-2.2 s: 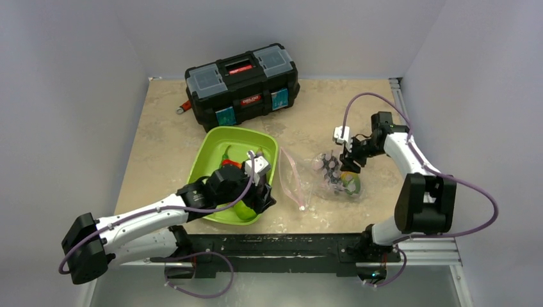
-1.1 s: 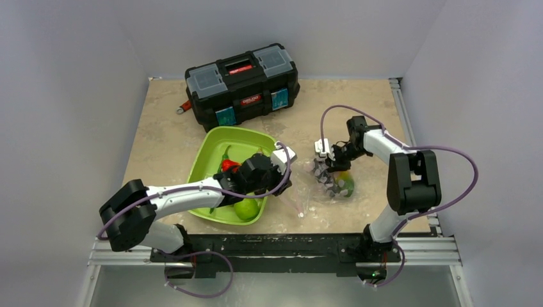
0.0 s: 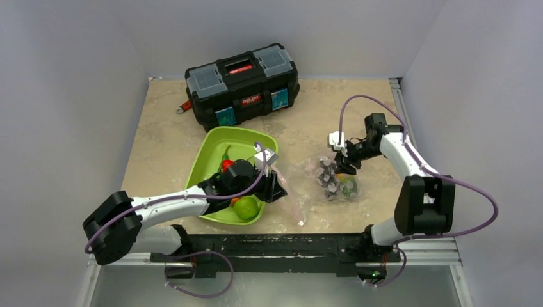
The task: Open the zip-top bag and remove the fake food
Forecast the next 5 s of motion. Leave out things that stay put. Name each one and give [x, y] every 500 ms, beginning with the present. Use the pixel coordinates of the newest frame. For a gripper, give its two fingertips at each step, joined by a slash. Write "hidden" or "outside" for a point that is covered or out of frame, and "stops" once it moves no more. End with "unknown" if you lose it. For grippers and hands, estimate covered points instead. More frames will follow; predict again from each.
clear zip-top bag: [316, 186] [318, 186] [320, 184] [322, 183] [323, 183] [325, 182] stops
robot's left gripper: [281, 189]/[286, 192] [289, 195]/[294, 201] [295, 189]/[301, 197] [296, 183]/[302, 193] [294, 179]/[300, 185] [300, 178]/[304, 181] [303, 179]/[309, 185] [301, 175]/[310, 184] [312, 180]/[317, 186] [316, 183]/[320, 187] [313, 186]/[313, 186]
robot's right gripper: [335, 172]/[334, 162] [336, 195]/[332, 176] [329, 183]/[329, 181] [323, 179]/[323, 178] [334, 179]/[333, 168] [336, 174]/[340, 163] [332, 175]/[336, 164] [329, 176]/[332, 165] [328, 175]/[330, 168] stops

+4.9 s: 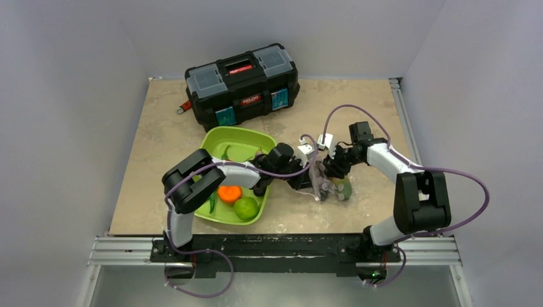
robot's left gripper: [314, 186]/[314, 186] [303, 184]/[303, 184] [304, 180]/[307, 182] [308, 180]/[314, 187] [313, 178]/[321, 187] [318, 177]/[323, 180] [311, 182]/[317, 186] [312, 183]/[317, 186] [308, 190]/[315, 194] [305, 187]/[312, 190] [306, 179]/[313, 181]
robot's right gripper: [327, 175]/[329, 168] [329, 173]/[331, 166] [328, 175]/[330, 169] [325, 177]/[327, 171] [324, 178]/[325, 173] [324, 179]/[326, 174] [324, 180]/[325, 175] [322, 183]/[324, 177] [324, 168]/[324, 168] [324, 164]/[326, 160] [326, 187]/[324, 164]

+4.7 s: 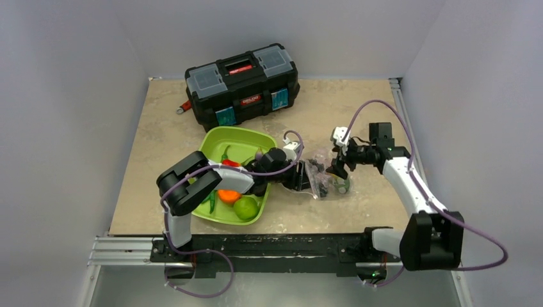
clear zip-top bag: [325, 176] [321, 174] [319, 172] [320, 170] [322, 171] [323, 171] [322, 170] [318, 168] [317, 168] [317, 171] [319, 175]
orange-green fake mango: [339, 181] [338, 181] [337, 177] [338, 175] [339, 176] [340, 177] [341, 178] [339, 179] [336, 179] [333, 186] [336, 192]
red fake pear: [231, 166] [231, 166] [231, 166] [231, 166] hidden hidden hidden [231, 159] [232, 149] [230, 153] [229, 155]
robot's left gripper: [306, 183]/[313, 186] [307, 179]/[313, 181] [306, 177]/[313, 179] [309, 177]/[316, 177] [313, 178]/[316, 178] [312, 177]/[315, 177] [308, 175]/[314, 174] [307, 172]/[309, 171] [309, 168]/[312, 167] [309, 168]/[313, 167] [310, 177]/[314, 176]
robot's right gripper: [326, 170]/[331, 152] [317, 187]/[316, 173] [314, 168]/[314, 168] [314, 169]/[314, 169] [318, 174]/[318, 166] [325, 177]/[326, 169] [321, 164]/[321, 164] [321, 173]/[321, 159] [316, 169]/[316, 169] [309, 161]/[309, 161] [327, 170]/[328, 156]

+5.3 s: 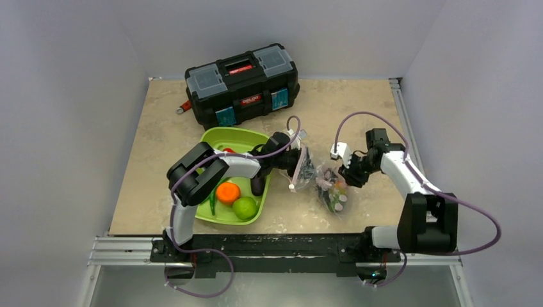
clear zip-top bag: [322, 177] [326, 182] [326, 181] [326, 181] [325, 180] [320, 173] [313, 165] [308, 159] stops
dark fake grape bunch: [310, 173] [318, 185] [318, 183] [317, 182] [315, 181] [310, 174] [306, 168] [301, 164] [291, 164] [279, 171] [265, 172]
orange-green fake mango: [337, 196] [341, 202] [343, 197] [343, 195] [342, 192] [338, 181] [337, 169] [337, 160] stops
robot's left gripper: [316, 178]/[320, 178] [319, 186]/[325, 186] [317, 191]/[322, 190] [323, 194]/[327, 194] [317, 188]/[317, 188] [309, 177]/[309, 177] [309, 170]/[309, 170] [296, 166]/[296, 166] [288, 166]/[288, 166] [275, 176]/[275, 176] [261, 180]/[261, 180]
robot's right gripper: [346, 184]/[347, 178] [335, 185]/[337, 180] [330, 180]/[332, 176] [328, 179]/[331, 175] [329, 174]/[332, 168] [331, 175]/[334, 154] [332, 173]/[332, 173] [337, 161]/[337, 161] [342, 159]/[342, 159] stops

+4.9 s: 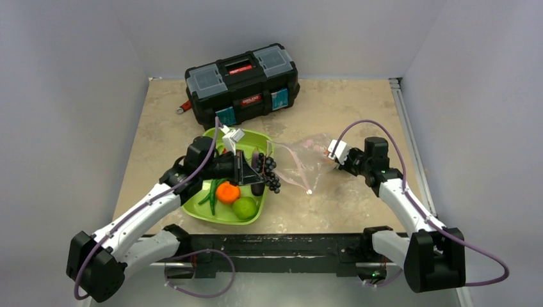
clear zip-top bag: [305, 160] [305, 160] [304, 162] [302, 167] [301, 168] [301, 169] [303, 171] [309, 173] [313, 172] [312, 167] [309, 169]
dark fake grape bunch: [268, 172] [243, 169] [238, 180] [235, 179] [235, 180] [234, 179] [231, 177] [228, 174] [229, 174] [231, 174] [235, 178]
orange-green fake mango: [337, 159] [337, 159] [337, 159] [335, 159] [333, 160] [334, 160] [334, 159] [334, 159] [335, 159] [330, 156] [310, 162]
robot's left gripper: [263, 179]/[263, 179] [243, 175]/[243, 175] [226, 171]/[241, 171] [219, 167]/[238, 168] [244, 176]/[258, 183] [263, 180]/[277, 188] [271, 181]/[285, 188] [278, 184]/[294, 191] [283, 184]/[300, 190] [287, 180]/[300, 184] [287, 179]/[298, 182]
robot's right gripper: [342, 160]/[342, 160] [342, 160]/[342, 160] [341, 162]/[341, 162] [337, 167]/[337, 166] [333, 170]/[335, 168] [332, 175]/[334, 169] [333, 179]/[338, 165] [340, 171]/[351, 150] [346, 156]/[356, 145] [344, 158]/[345, 157] [328, 168]/[328, 168]

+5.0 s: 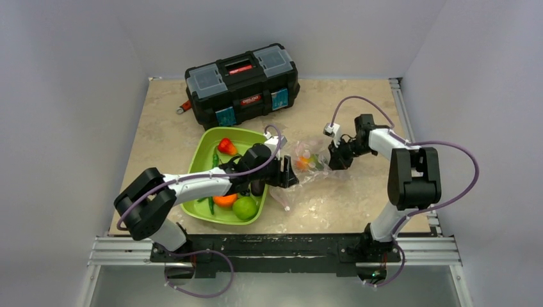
clear zip-top bag: [309, 170] [316, 166] [317, 168] [321, 170] [322, 171] [321, 173] [318, 177] [318, 182] stops
orange-green fake mango: [309, 162] [324, 161] [325, 162] [326, 160] [325, 159] [323, 162] [322, 167] [322, 172] [317, 173] [300, 173] [305, 176]
robot's left gripper: [287, 178]/[298, 181] [291, 172]/[301, 175] [295, 175]/[302, 178] [300, 176]/[302, 177] [302, 176]/[303, 176] [291, 179]/[298, 183] [278, 185]/[286, 198] [276, 183]/[283, 196] [273, 177]/[284, 193] [284, 177]/[293, 192] [286, 171]/[297, 189]
robot's right gripper: [328, 169]/[328, 169] [348, 163]/[349, 163] [345, 165]/[347, 148] [338, 168]/[336, 152] [334, 165]/[333, 154] [333, 167]/[331, 157] [333, 172]/[331, 161] [333, 177]/[331, 167] [332, 177]/[329, 167] [330, 175]/[329, 174] [329, 175]/[327, 168]

